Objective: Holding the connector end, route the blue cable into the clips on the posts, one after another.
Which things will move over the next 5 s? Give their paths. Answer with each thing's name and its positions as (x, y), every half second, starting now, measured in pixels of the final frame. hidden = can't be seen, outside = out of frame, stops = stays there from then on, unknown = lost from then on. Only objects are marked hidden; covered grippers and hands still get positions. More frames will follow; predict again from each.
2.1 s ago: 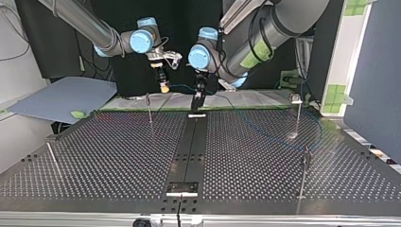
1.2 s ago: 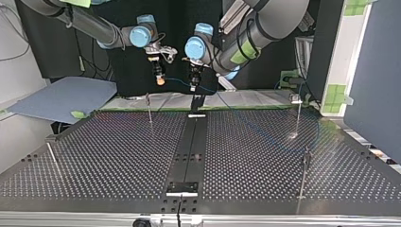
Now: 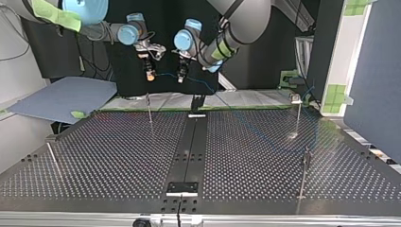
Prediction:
blue cable: (251, 127) (248, 125) (243, 121) (245, 126) (246, 127) (244, 126) (242, 126) (240, 126) stops
robot's left gripper: (180, 81) (176, 83) (174, 86) (169, 89) (168, 91) (165, 92) (164, 92) (157, 93) (156, 95) (157, 96) (157, 100)
robot's right gripper: (152, 75) (146, 76) (135, 78) (136, 81) (137, 84) (135, 89) (130, 90) (127, 91) (125, 93) (123, 97) (123, 98)

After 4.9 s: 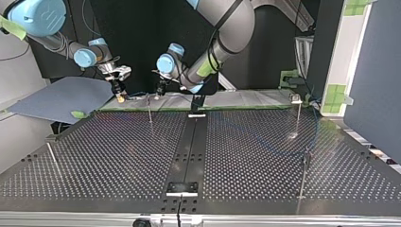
blue cable: (237, 127) (237, 129) (236, 131) (236, 133) (235, 135) (234, 135) (235, 134) (235, 131) (236, 129) stops
robot's left gripper: (157, 98) (156, 101) (157, 105) (162, 109) (163, 113) (165, 115) (165, 115) (165, 110) (155, 102) (156, 94) (155, 94)
robot's right gripper: (123, 98) (123, 100) (122, 102) (122, 103) (120, 106) stops

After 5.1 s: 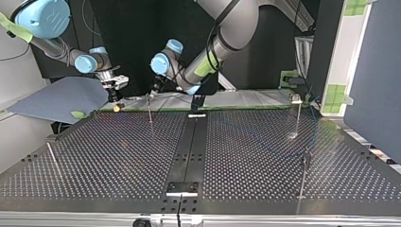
robot's left gripper: (154, 93) (153, 92) (154, 93) (155, 94) (155, 94) (152, 92) (153, 99) (155, 101) (156, 101) (161, 93) (169, 84)

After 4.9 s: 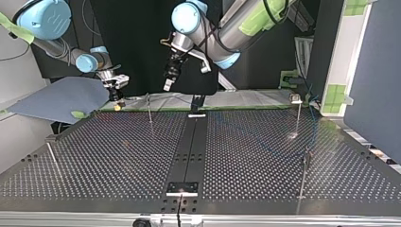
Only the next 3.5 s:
robot's left gripper: (168, 86) (176, 77) (184, 67) (193, 57) stops

